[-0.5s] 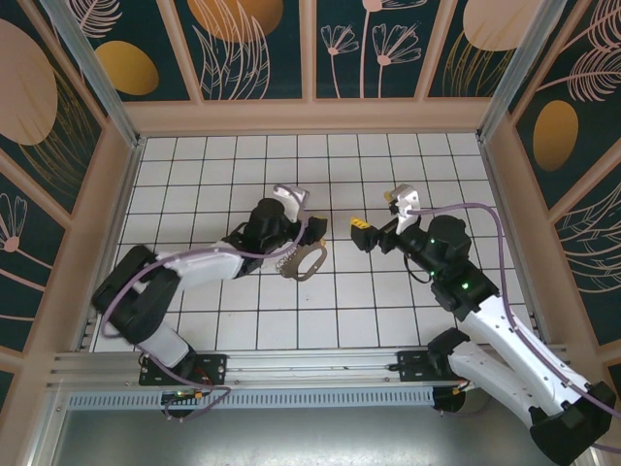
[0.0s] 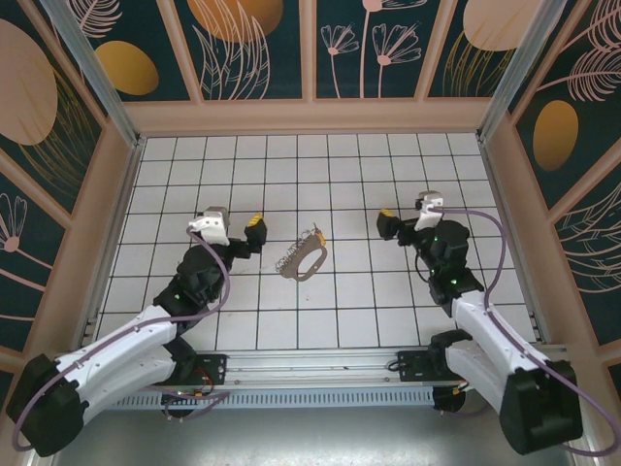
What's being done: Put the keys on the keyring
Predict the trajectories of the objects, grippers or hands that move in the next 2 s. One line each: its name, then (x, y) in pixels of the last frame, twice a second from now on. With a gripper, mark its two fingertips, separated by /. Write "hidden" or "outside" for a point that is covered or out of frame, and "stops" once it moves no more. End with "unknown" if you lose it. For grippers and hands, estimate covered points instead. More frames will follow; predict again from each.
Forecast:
robot's left gripper: (222, 212)/(258, 215) (183, 220)/(220, 212) (156, 217)/(192, 204) (159, 218)/(194, 210) (163, 216)/(198, 210)
robot's right gripper: (383, 209)/(416, 204) (396, 219)/(428, 213) (404, 216)/(436, 212) (416, 208)/(448, 210) (418, 207)/(451, 211)

